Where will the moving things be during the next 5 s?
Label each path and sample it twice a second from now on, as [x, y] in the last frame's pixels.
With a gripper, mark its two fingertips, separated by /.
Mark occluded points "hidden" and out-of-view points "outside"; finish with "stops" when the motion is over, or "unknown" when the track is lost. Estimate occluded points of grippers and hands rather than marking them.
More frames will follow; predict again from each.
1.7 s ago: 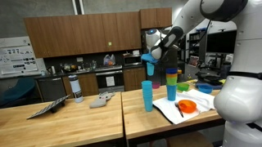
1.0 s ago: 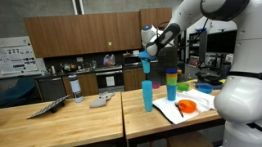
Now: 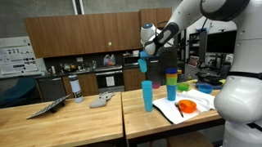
light blue plastic cup: [142, 65] [141, 65] [139, 64] [140, 63] [143, 60] [146, 58] [145, 62] stops
gripper: [146, 60]/[145, 60] [138, 63]/[138, 63] [139, 59]/[138, 60] [139, 58]/[139, 58] [140, 57]/[140, 58] [145, 51]/[145, 51] [145, 56]/[144, 56] stops

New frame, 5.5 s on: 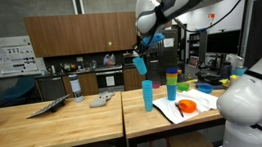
light blue plastic cup: [140, 65] [142, 67] [144, 68] [145, 70] [144, 72] [144, 73] [144, 73] [145, 73] [146, 73] stops
gripper: [142, 58]/[141, 58] [149, 55]/[148, 56] [150, 60]/[149, 60] [149, 64]/[148, 64] [148, 67]/[147, 67] [148, 67]/[147, 67] [148, 67]/[147, 67] [149, 67]/[149, 67] stops

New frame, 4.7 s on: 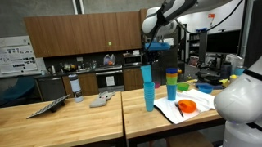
light blue plastic cup: [147, 73] [148, 73] [149, 73] [150, 72] [151, 70] [152, 64] [150, 63] [149, 62] [148, 63] [148, 66] [148, 68]
gripper: [151, 67]/[150, 67] [152, 67]/[152, 67] [154, 67]/[153, 67] [153, 66]/[152, 66] [153, 65]/[152, 65] [154, 56]/[153, 56] [151, 53]/[150, 53] [151, 54]/[151, 54] [150, 57]/[149, 57] [150, 61]/[149, 61] [151, 61]/[150, 61]

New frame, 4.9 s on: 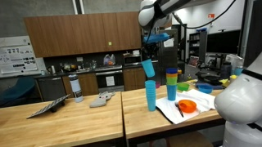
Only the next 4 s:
light blue plastic cup: [148, 68] [147, 71] [147, 74] [147, 75] [147, 76] [149, 84] [150, 87] stops
gripper: [151, 61]/[150, 61] [150, 64]/[149, 64] [150, 67]/[149, 67] [149, 68]/[149, 68] [150, 69]/[149, 69] [151, 69]/[148, 69] [151, 69]/[148, 69] [153, 66]/[147, 68] [164, 53]/[152, 56]

